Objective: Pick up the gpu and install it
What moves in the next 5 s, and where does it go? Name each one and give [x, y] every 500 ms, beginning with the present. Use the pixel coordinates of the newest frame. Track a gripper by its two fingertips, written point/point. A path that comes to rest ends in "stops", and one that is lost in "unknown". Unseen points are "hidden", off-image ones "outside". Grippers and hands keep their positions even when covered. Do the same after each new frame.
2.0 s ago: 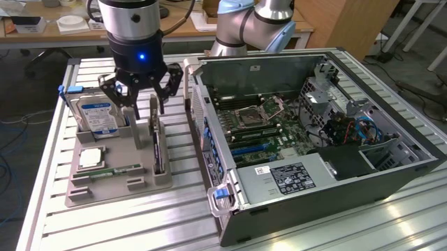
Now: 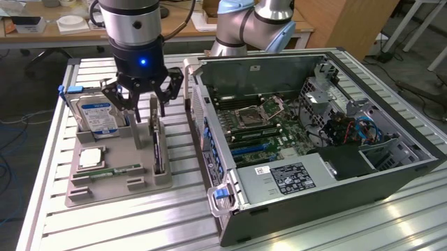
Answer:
gripper: [161, 114]/[139, 119] [161, 114]/[140, 119] [161, 115]/[140, 120] [161, 115]/[140, 120] [161, 116]/[140, 121] [161, 116]/[140, 121] [161, 117]/[140, 122] [161, 118]/[140, 123] [162, 119]/[141, 124] [162, 121]/[141, 126] [162, 123]/[142, 128]

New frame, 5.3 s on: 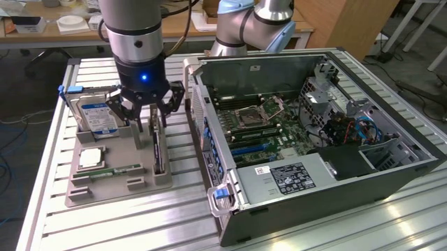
gripper: [163, 124]/[142, 128] [164, 125]/[143, 129] [164, 126]/[143, 130] [164, 127]/[143, 130] [164, 128]/[144, 131] [164, 129]/[144, 133] [165, 130]/[144, 134] [165, 131]/[144, 135] stops

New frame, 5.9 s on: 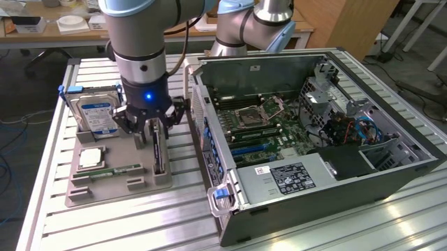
gripper: [165, 136]/[145, 140] [165, 137]/[146, 141] [166, 138]/[146, 142] [166, 140]/[146, 143] [166, 141]/[146, 143] [166, 142]/[147, 144] [166, 143]/[147, 145] [166, 143]/[147, 146] [166, 143]/[147, 146] [163, 144]/[150, 146] [161, 145]/[152, 146]

